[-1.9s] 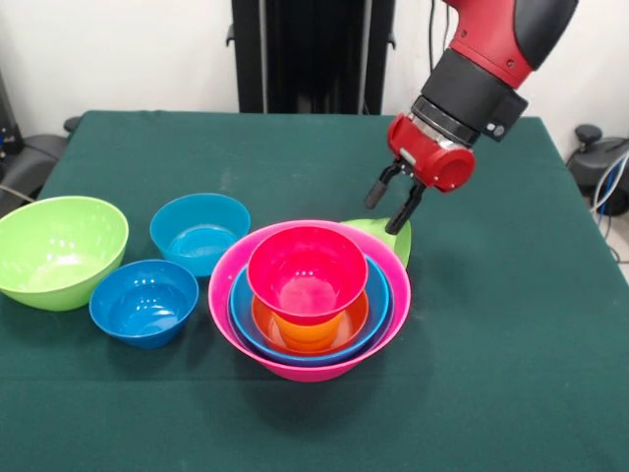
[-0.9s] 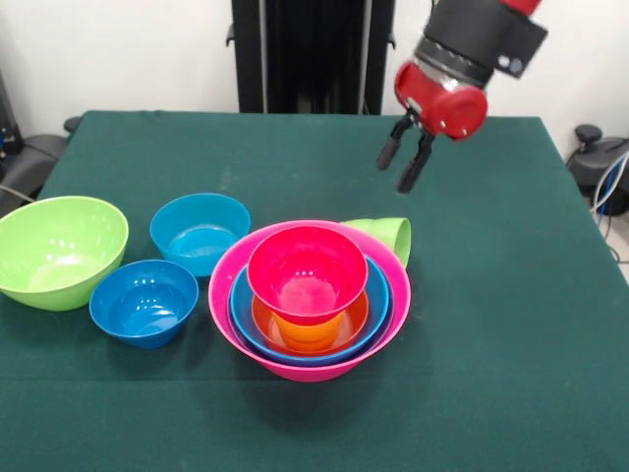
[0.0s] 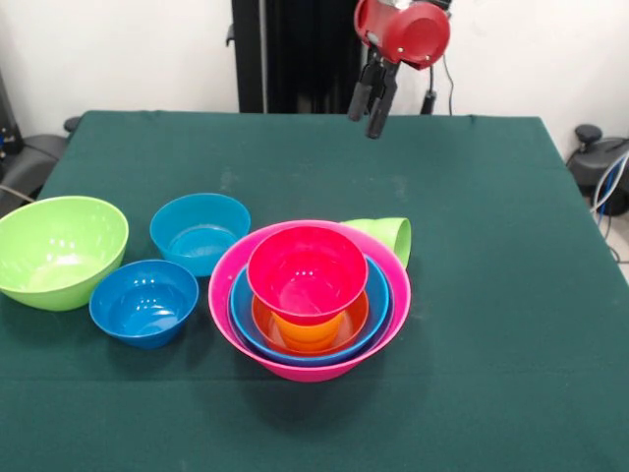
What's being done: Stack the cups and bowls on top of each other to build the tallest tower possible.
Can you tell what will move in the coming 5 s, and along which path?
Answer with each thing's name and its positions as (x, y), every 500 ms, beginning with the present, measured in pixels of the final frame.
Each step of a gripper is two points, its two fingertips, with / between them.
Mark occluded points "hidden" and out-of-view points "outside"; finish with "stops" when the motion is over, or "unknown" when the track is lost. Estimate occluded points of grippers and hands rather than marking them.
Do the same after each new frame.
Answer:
gripper: (367, 133)/(354, 119) (388, 140)/(374, 126) (394, 138)/(376, 123) (433, 144)/(410, 128) (428, 179)/(409, 160) (388, 213)/(375, 191) (391, 243)/(381, 220) (425, 263)/(417, 240) (440, 266)/(430, 243) (432, 251)/(427, 227) (426, 241)/(422, 217)

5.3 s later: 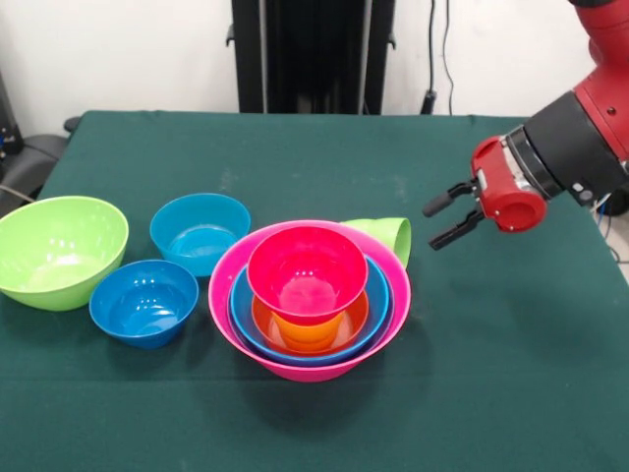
gripper: (429, 241)/(425, 217) (449, 241)/(443, 217) (446, 245)/(440, 221) (429, 245)/(424, 221) (404, 232)/(401, 210) (381, 220)/(379, 198) (366, 207)/(363, 188) (360, 191)/(360, 191) stops

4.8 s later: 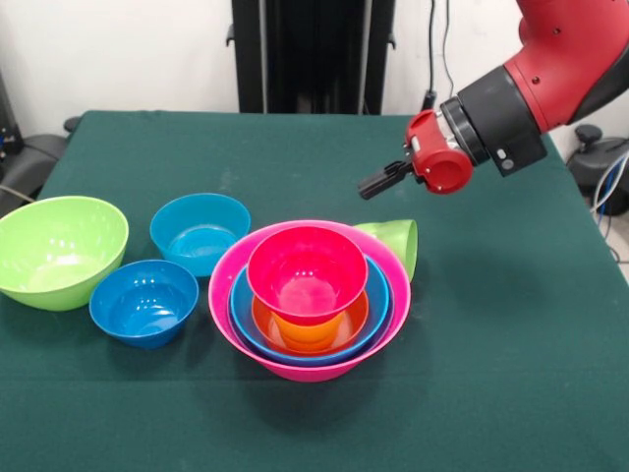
gripper: (361, 191)/(361, 191) (365, 191)/(364, 188) (362, 199)/(360, 180) (368, 210)/(364, 190) (391, 223)/(387, 202) (403, 224)/(399, 202) (408, 226)/(404, 205) (419, 231)/(416, 212) (433, 223)/(429, 204) (456, 215)/(451, 197) (455, 216)/(451, 198)

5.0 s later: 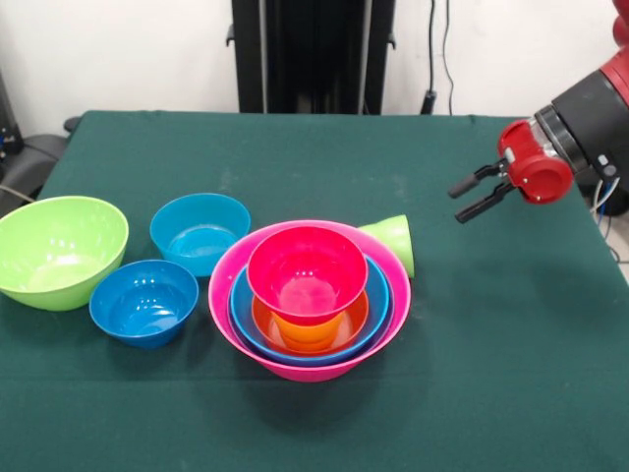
green cup: (384, 247) (384, 247) (384, 247) (384, 247) (383, 246) (368, 244) (360, 243) stops
gripper: (455, 216)/(451, 198) (446, 220)/(442, 201) (442, 221)/(439, 203) (432, 218)/(430, 200) (414, 212)/(413, 195) (394, 219)/(394, 200) (379, 225)/(379, 207) (381, 225)/(381, 207) (385, 223)/(385, 205) (380, 225)/(379, 207) (376, 238)/(373, 220)

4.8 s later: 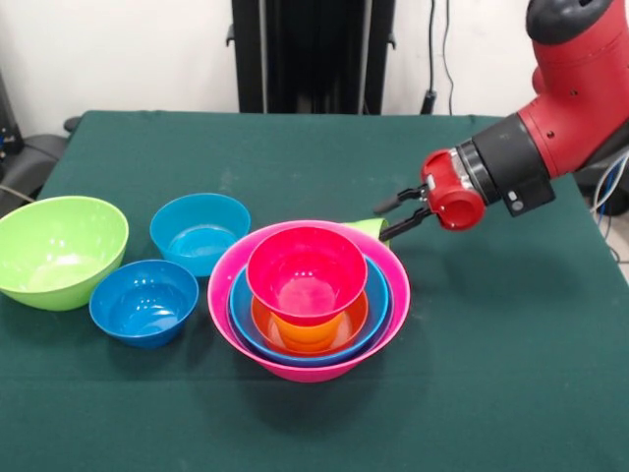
green cup: (359, 243) (355, 245) (350, 239) (342, 231) (331, 222) (349, 216) (394, 148) (422, 38) hidden hidden hidden
stack of colourful bowls with large pink base: (309, 299) (306, 302) (293, 306) (277, 311) (262, 321) stops
small dark blue bowl: (144, 303) (144, 303) (144, 303) (141, 304) (126, 310) stops
gripper: (377, 233)/(375, 215) (374, 241)/(370, 223) (364, 234)/(360, 217) (332, 200)/(332, 200) (327, 192)/(327, 192) (347, 183)/(347, 183) (393, 120)/(393, 120) outside outside outside outside

